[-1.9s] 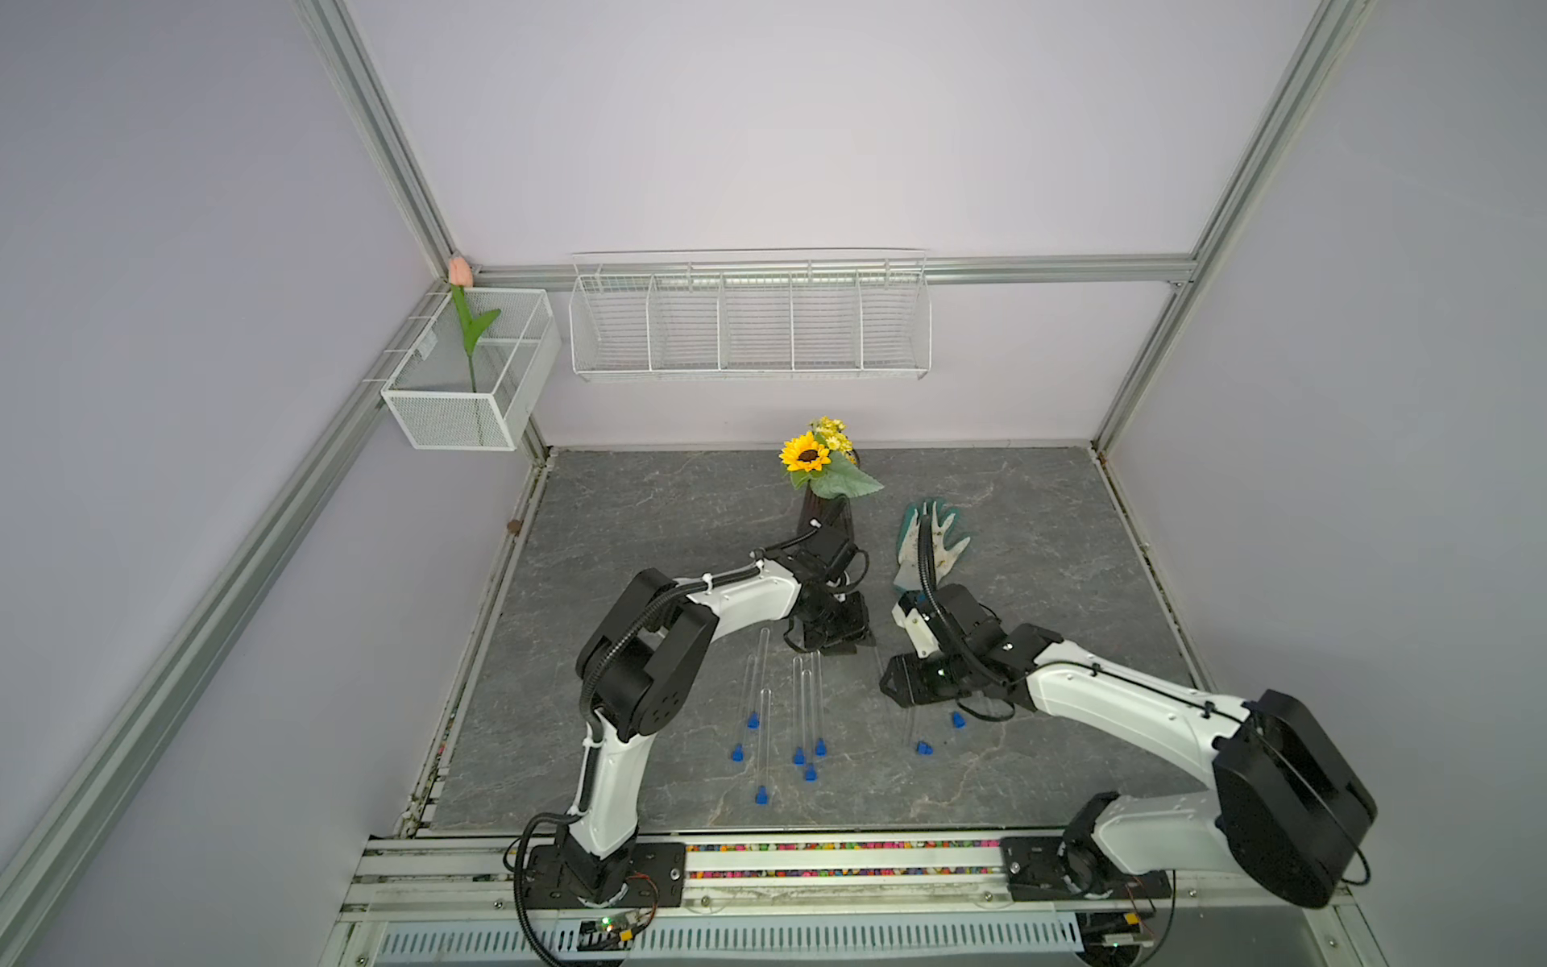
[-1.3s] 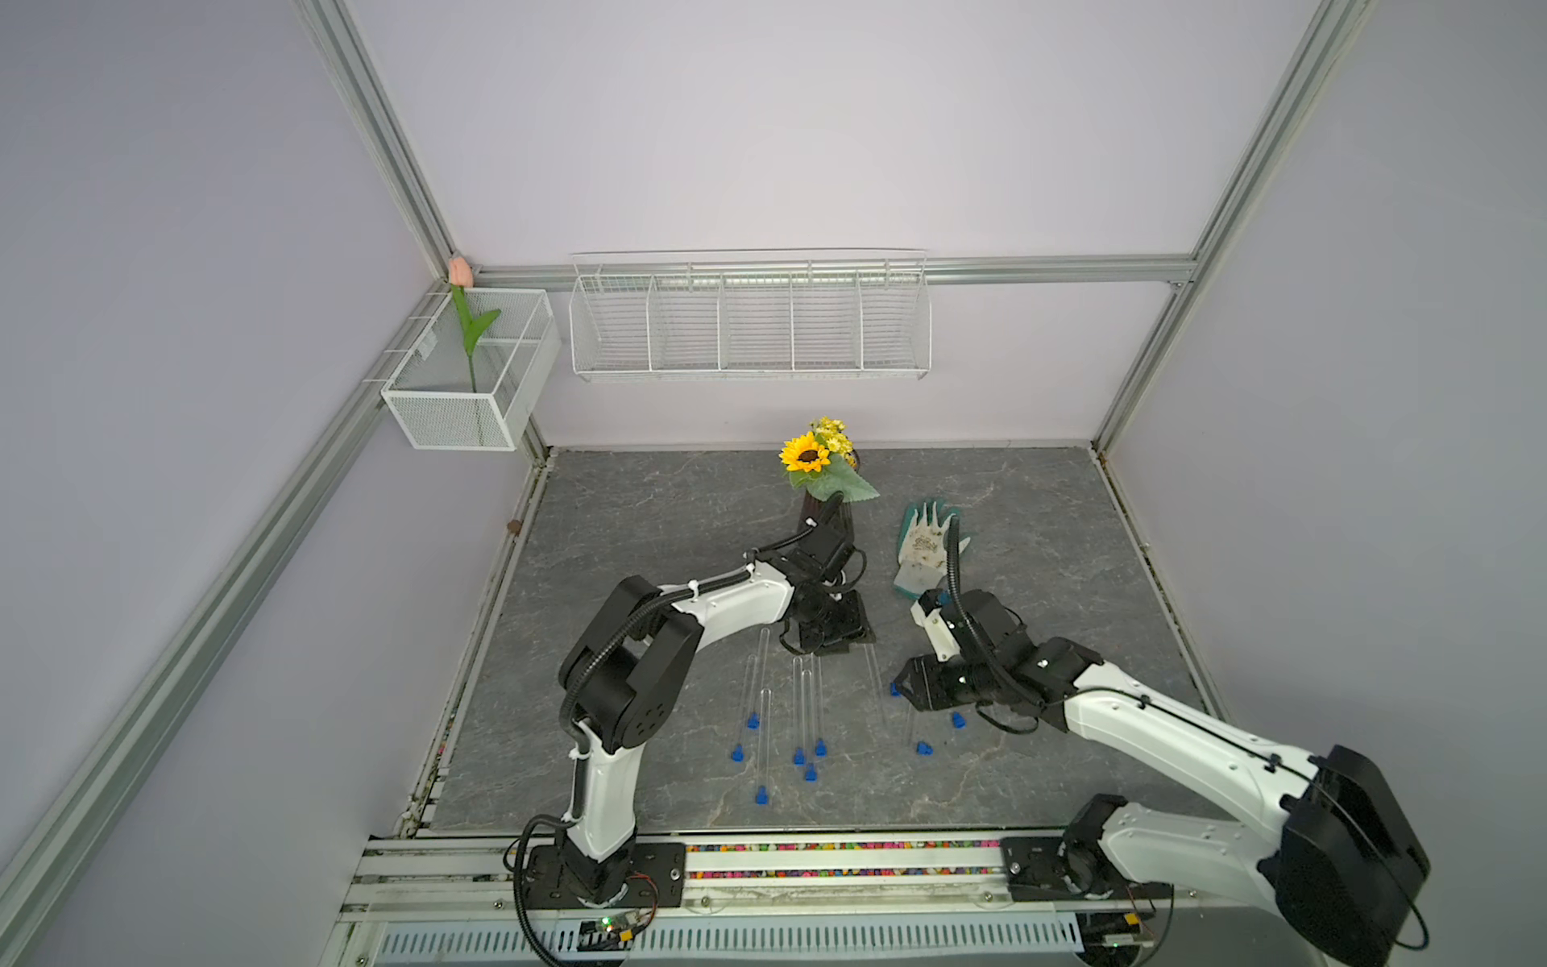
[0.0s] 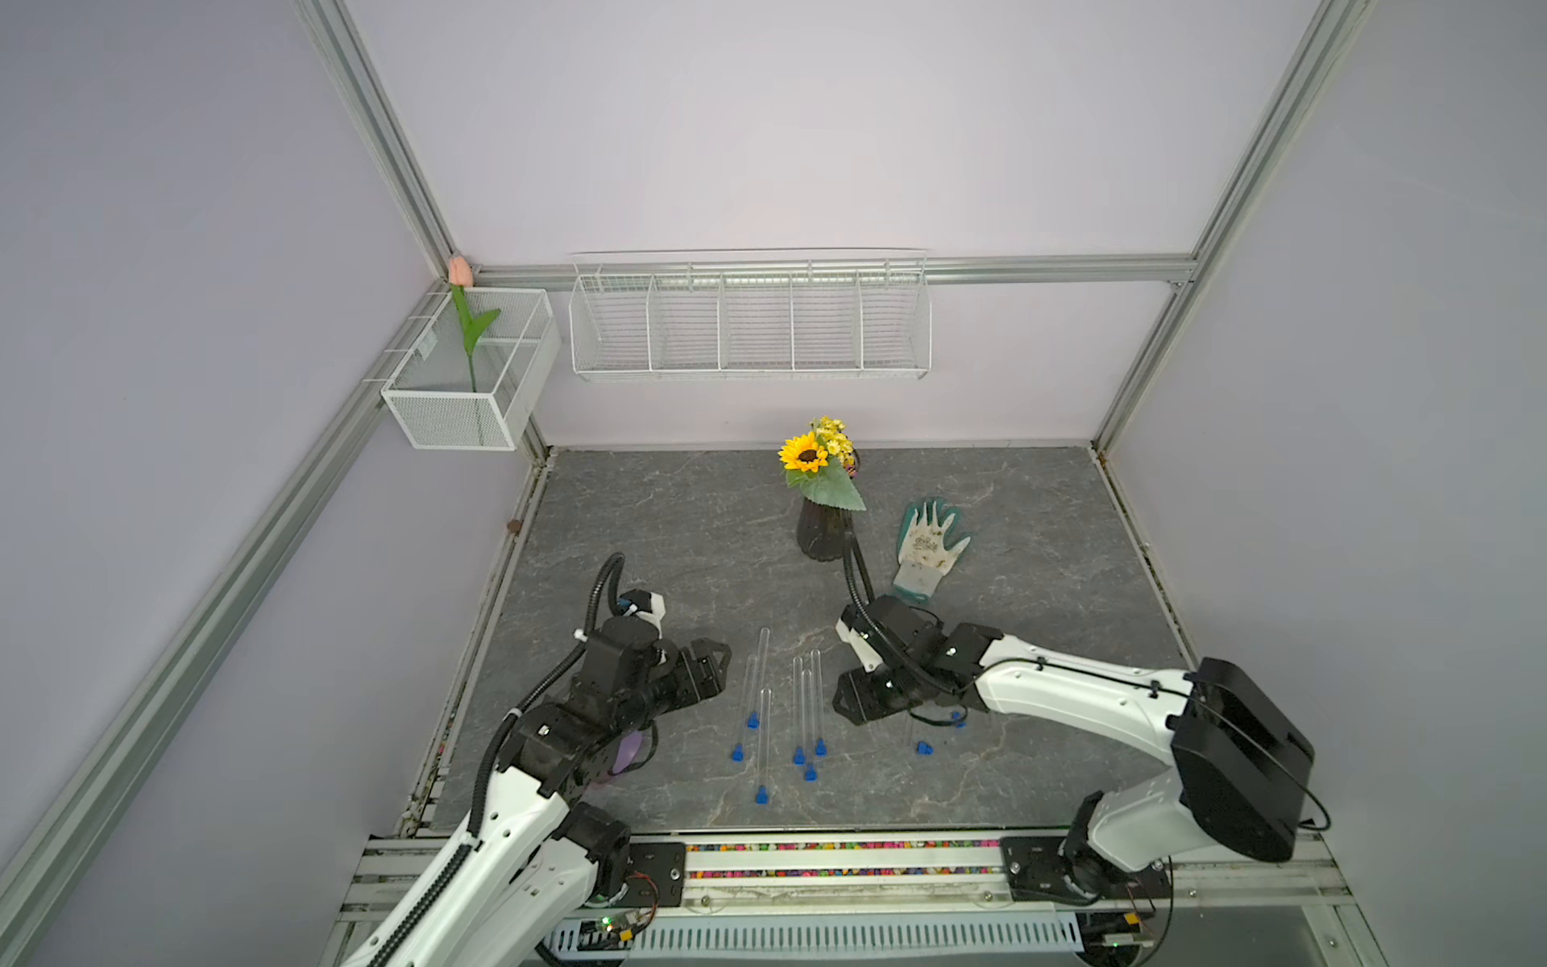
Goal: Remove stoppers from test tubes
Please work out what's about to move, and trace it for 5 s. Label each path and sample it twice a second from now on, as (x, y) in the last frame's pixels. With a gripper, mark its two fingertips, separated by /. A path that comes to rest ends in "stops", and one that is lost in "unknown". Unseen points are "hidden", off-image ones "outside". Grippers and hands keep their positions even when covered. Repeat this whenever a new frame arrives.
clear test tube: (817, 699) (817, 699) (817, 699) (825, 698) (839, 695) (848, 691) (849, 660) stops
blue stopper: (819, 747) (819, 747) (820, 747) (833, 747) (855, 740) (868, 736) (873, 712) stops
left gripper: (728, 670)/(730, 648) (737, 669)/(735, 650) (740, 667)/(737, 650) (743, 667)/(740, 650) (749, 662)/(747, 645) (766, 654)/(761, 638) (809, 636)/(803, 620) (841, 626)/(836, 610) (839, 627)/(835, 616) stops
right gripper: (841, 716)/(834, 699) (810, 723)/(800, 708) (815, 723)/(805, 711) (820, 723)/(813, 716) (836, 727)/(827, 719) (852, 724)/(843, 717) (856, 691)/(850, 682) (852, 677)/(847, 667) stops

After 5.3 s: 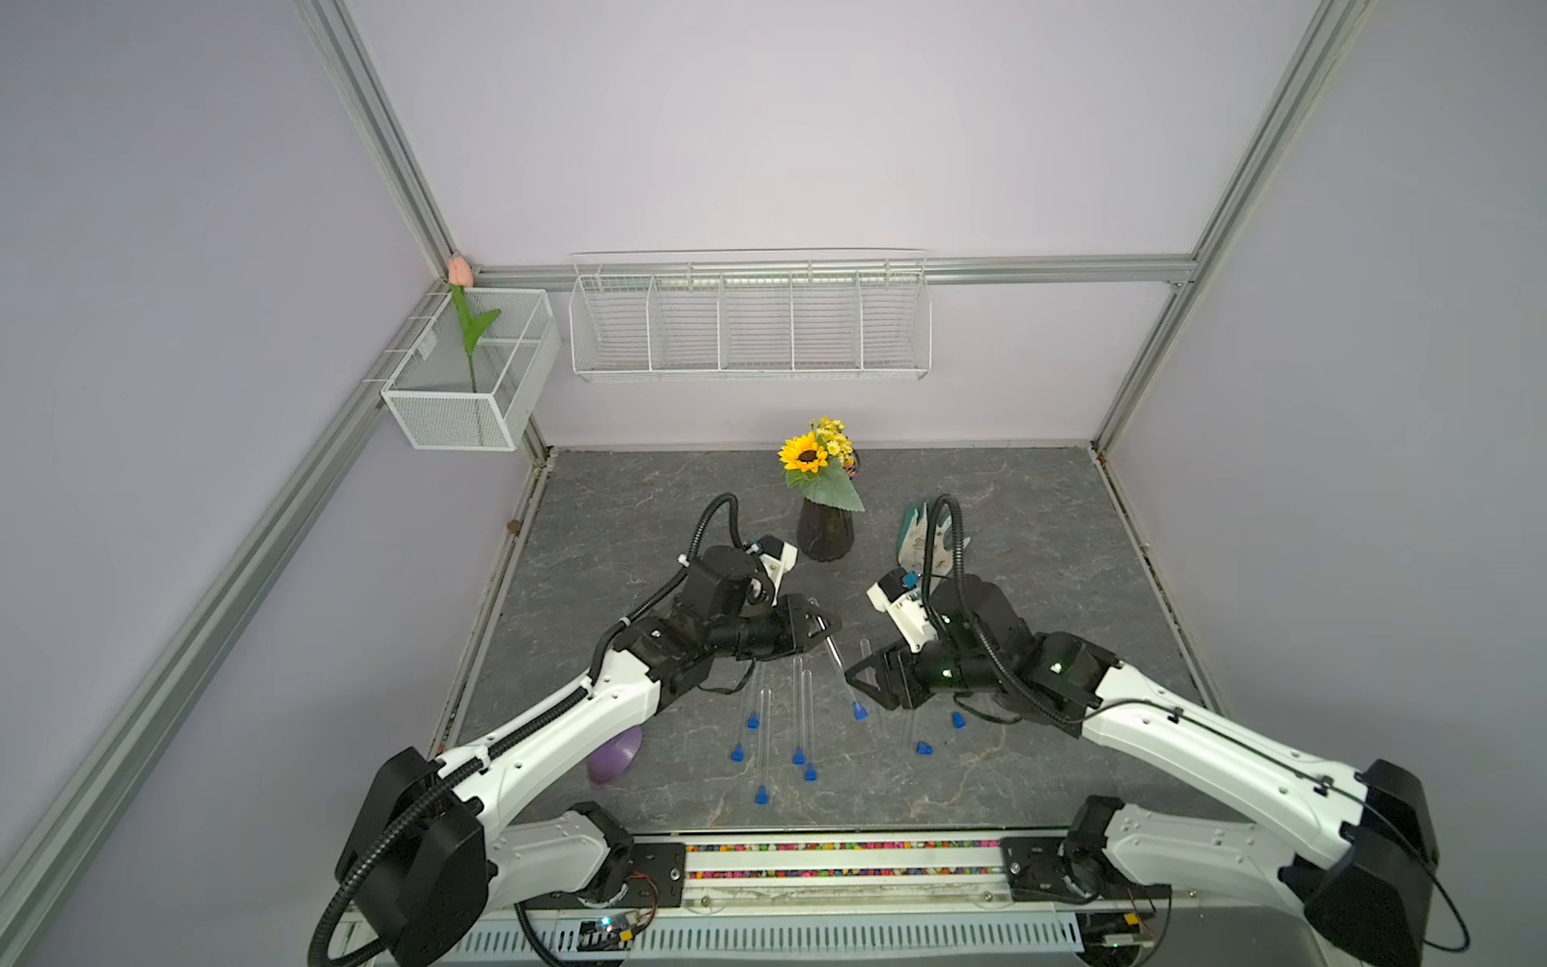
clear test tube: (836, 653) (819, 619) (807, 612) (805, 602) stops
blue stopper: (861, 711) (851, 662) (844, 638) (844, 624) stops
left gripper: (829, 629)/(827, 621) (800, 592)/(798, 583) (783, 587)/(783, 578) (781, 580)/(783, 571) stops
right gripper: (851, 689)/(846, 670) (875, 679)/(868, 658) (865, 658)/(861, 641) (853, 641)/(848, 626) (844, 636)/(844, 621) (839, 633)/(841, 624) (836, 633)/(836, 624) (836, 633)/(836, 624) (836, 633)/(836, 624) (838, 641)/(838, 628) (837, 660)/(840, 643)

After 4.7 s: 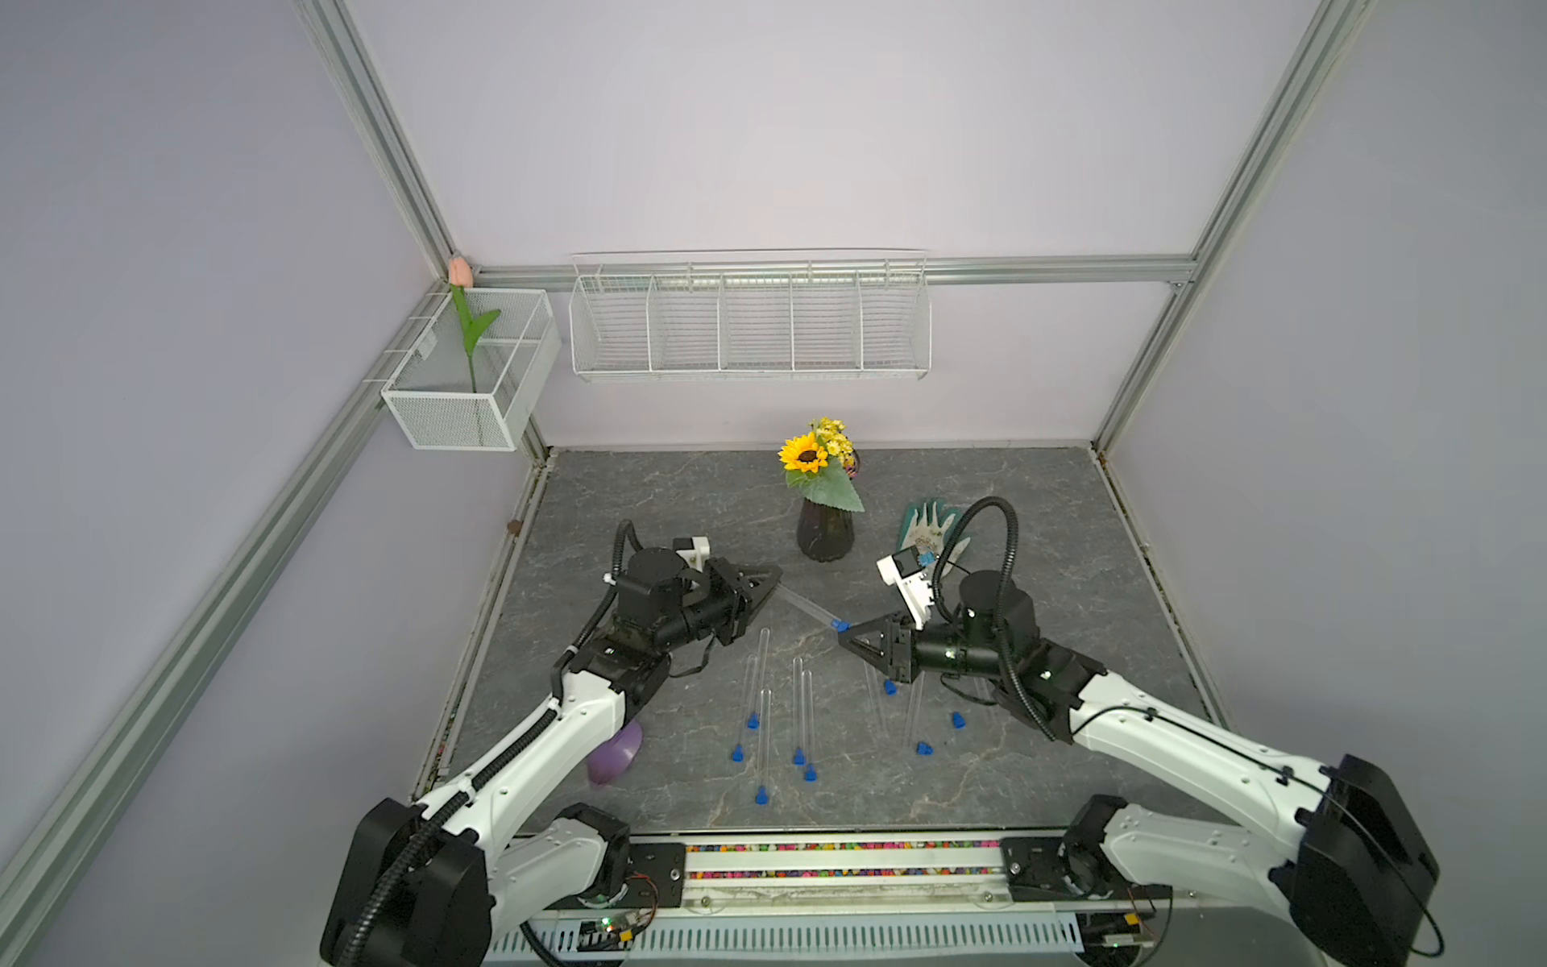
clear test tube: (805, 604) (790, 600) (790, 602) (791, 603) (792, 604) (782, 600) (764, 594) (787, 624) (817, 666) (833, 678) (840, 679)
blue stopper: (841, 629) (829, 621) (829, 624) (830, 625) (831, 626) (833, 635) (836, 649) (843, 678) (852, 704) (855, 718) (856, 726)
left gripper: (778, 583)/(781, 573) (766, 580)/(769, 571) (769, 580)/(771, 571) (769, 581)/(771, 572) (769, 582)/(771, 573) (759, 580)/(762, 570) (744, 574)/(746, 565) (777, 617)/(776, 608) (821, 656)/(818, 647) (839, 668)/(836, 659) (845, 670)/(843, 660)
right gripper: (839, 645)/(839, 631) (836, 670)/(841, 650) (822, 643)/(827, 626) (823, 639)/(827, 625) (824, 635)/(827, 624) (827, 643)/(830, 633) (833, 658)/(835, 649) (839, 685)/(842, 676) (849, 707)/(849, 697) (853, 718)/(851, 709) (855, 722)/(849, 711)

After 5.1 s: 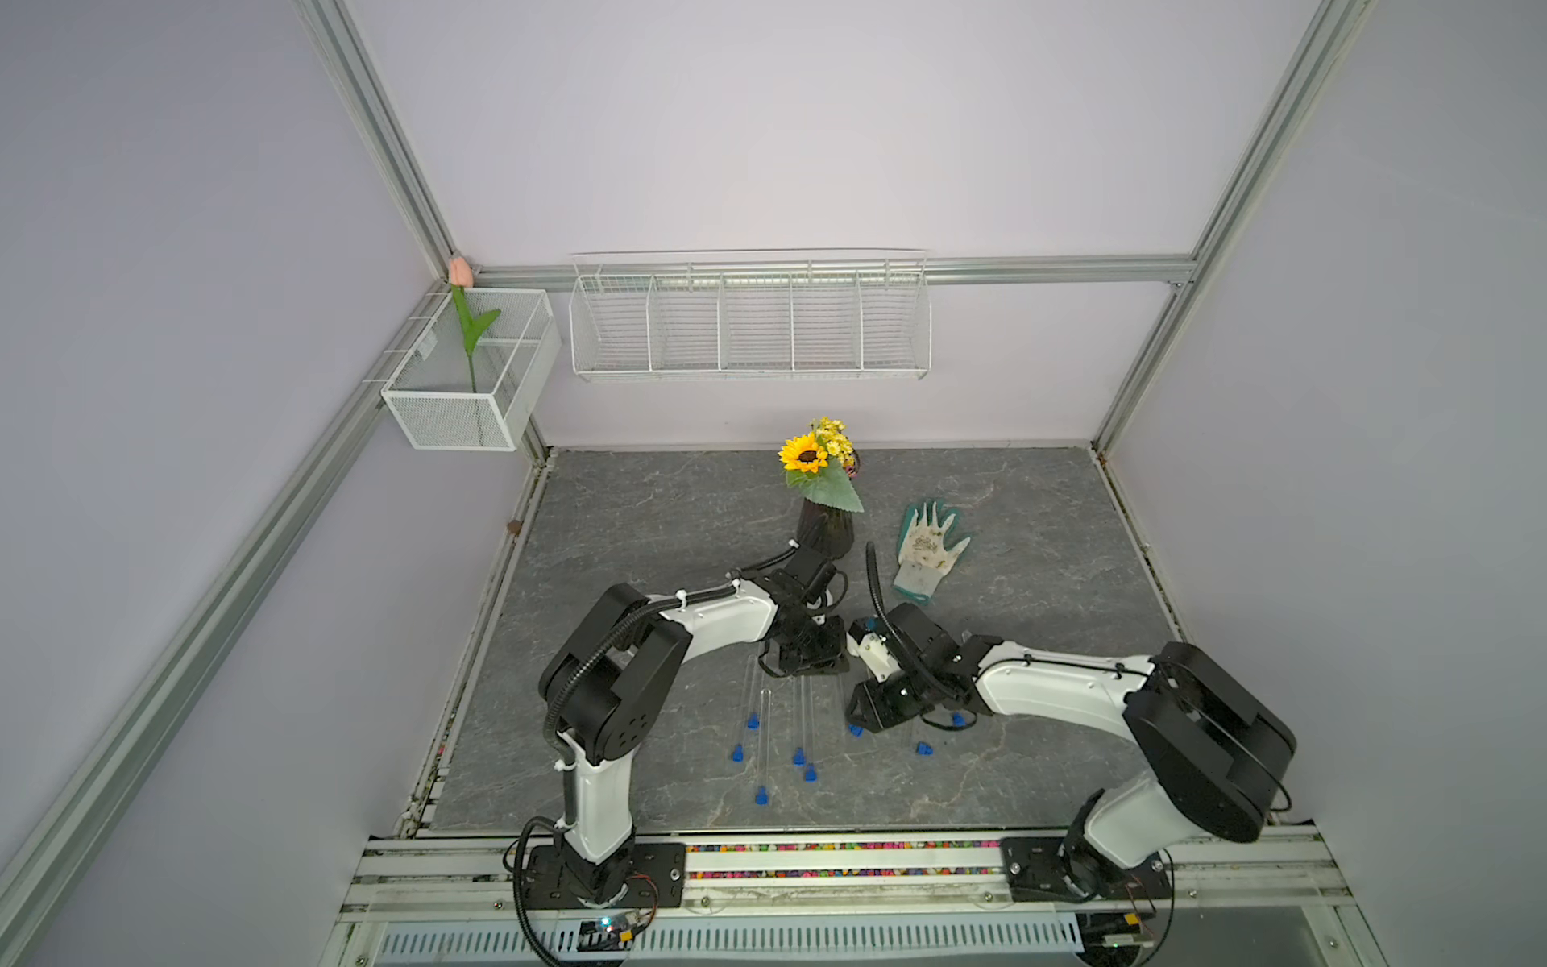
left gripper: (846, 670)/(844, 660) (848, 670)/(846, 660) (854, 669)/(852, 657) (859, 668)/(857, 654) (845, 674)/(843, 659) (800, 674)/(803, 655) (759, 690)/(762, 669) stops
right gripper: (856, 723)/(848, 711) (856, 725)/(847, 711) (858, 716)/(846, 702) (878, 706)/(868, 689) (906, 707)/(896, 690) (882, 716)/(873, 699) (805, 722)/(795, 708) (803, 723)/(792, 708) (808, 726)/(797, 713) (814, 736)/(805, 729) (825, 749)/(816, 743)

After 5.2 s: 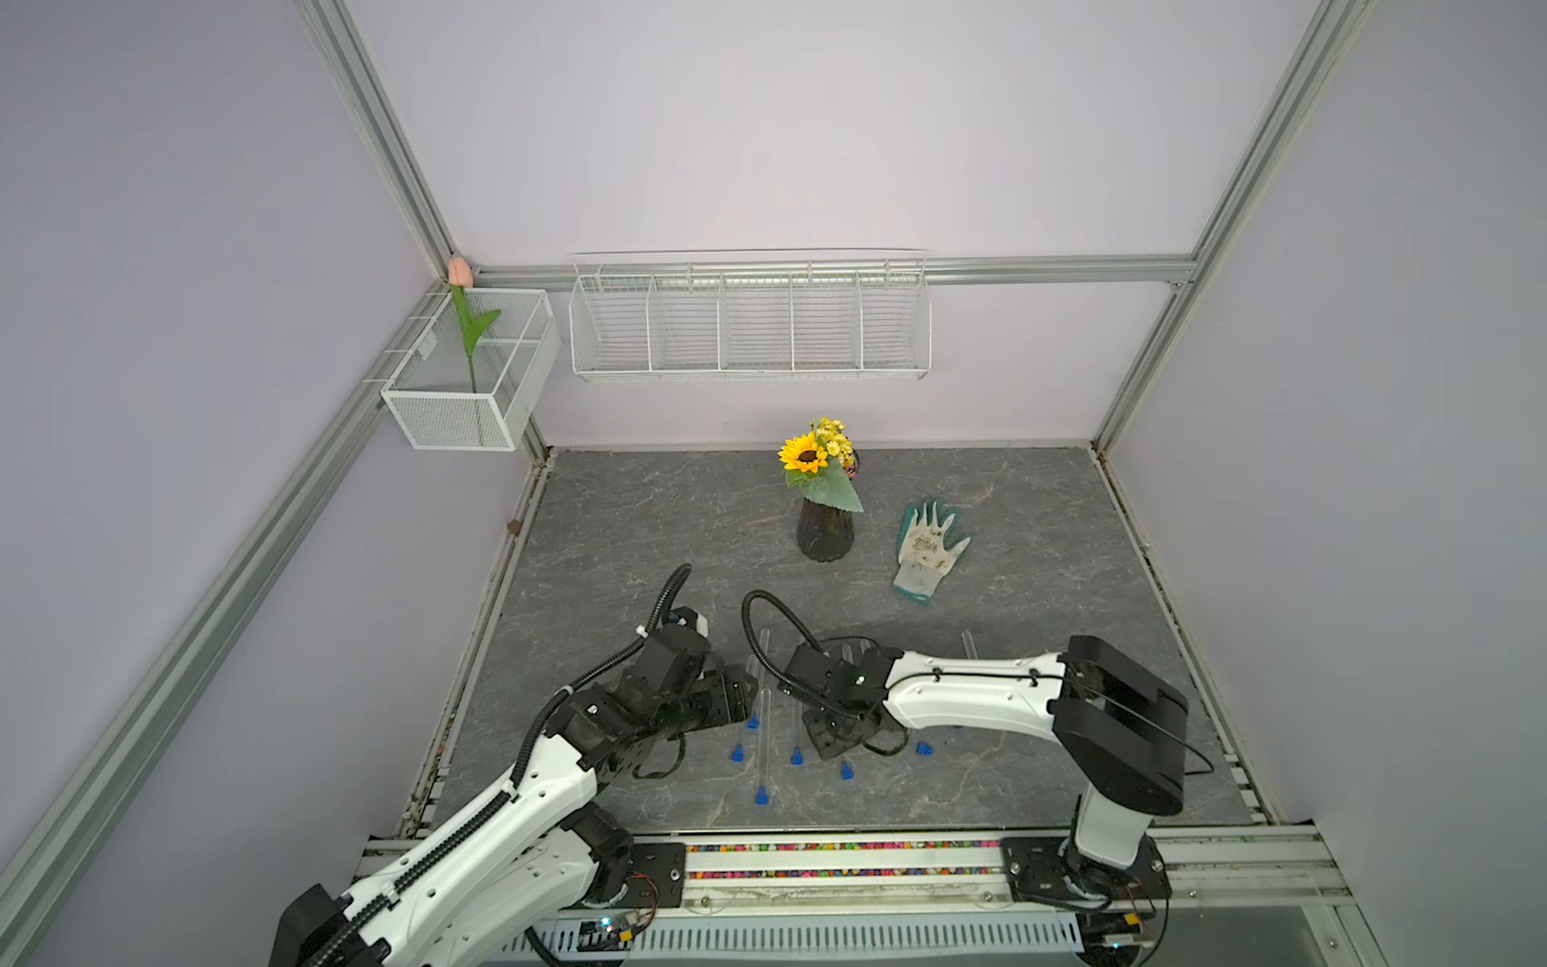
clear test tube: (829, 720) (834, 718) (838, 694) (843, 670) (846, 650) (846, 648) (838, 642) (818, 623) (800, 604) stops
blue stopper: (846, 771) (856, 766) (860, 746) (864, 727) (868, 711) (866, 709) (862, 703) (848, 667) (836, 632) stops
left gripper: (754, 699)/(757, 679) (757, 696)/(759, 677) (792, 671)/(792, 652) (827, 646)/(825, 627) (858, 624)/(853, 606) (851, 621)/(848, 610) (833, 615)/(831, 606) (805, 595)/(805, 585) (780, 575)/(783, 566) stops
right gripper: (832, 754)/(822, 749) (834, 754)/(824, 749) (838, 724)/(831, 717) (843, 694)/(838, 686) (846, 670)/(842, 660) (844, 668)/(841, 658) (847, 671)/(845, 654) (845, 652)/(844, 635) (837, 632)/(837, 618) (825, 637)/(825, 625) (823, 638)/(823, 627)

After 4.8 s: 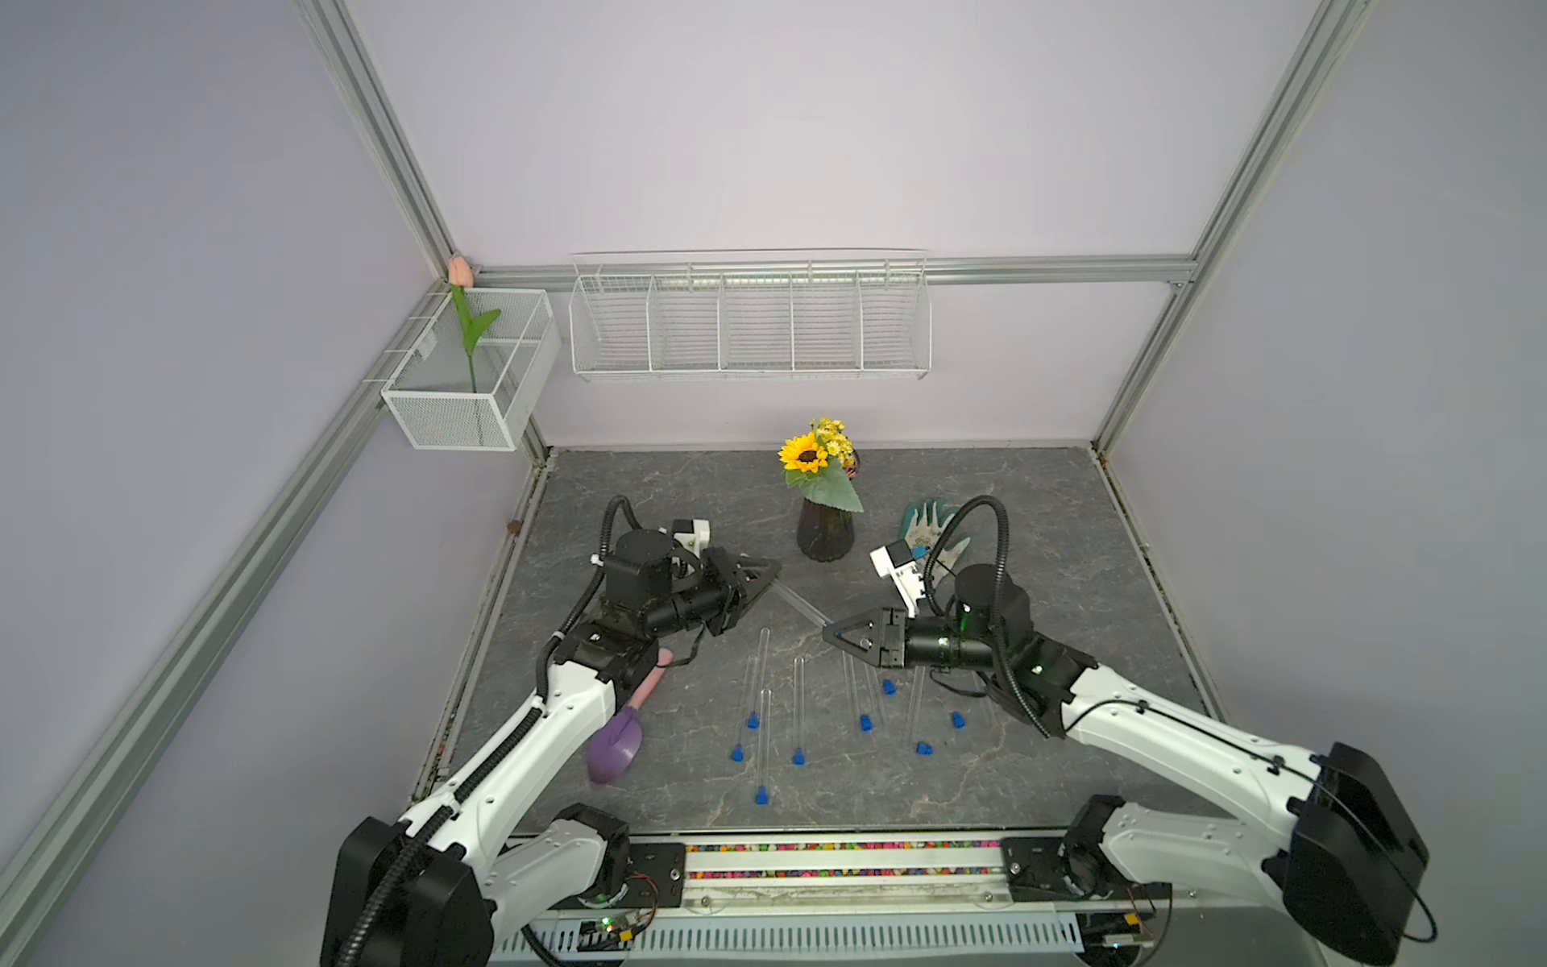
clear test tube: (798, 602) (798, 602) (798, 602) (798, 602) (798, 602) (798, 602) (797, 604) (789, 611) (772, 607) (781, 647) (810, 689)
blue stopper: (832, 631) (832, 631) (832, 631) (832, 631) (832, 631) (832, 631) (831, 632) (830, 642) (834, 661) (835, 675) (834, 693)
left gripper: (776, 573)/(778, 563) (776, 573)/(778, 563) (776, 574)/(778, 564) (776, 575)/(778, 566) (776, 575)/(778, 566) (776, 575)/(778, 566) (775, 577)/(778, 568) (770, 585)/(772, 575) (751, 583)/(753, 573) (771, 617)/(770, 607) (812, 657)/(810, 648)
right gripper: (822, 638)/(822, 626) (824, 638)/(824, 629) (823, 638)/(823, 629) (821, 637)/(822, 628) (820, 637)/(822, 627) (822, 638)/(824, 629) (824, 640)/(825, 630) (825, 652)/(828, 642) (829, 673)/(834, 663) (832, 686)/(833, 676) (832, 700)/(832, 690)

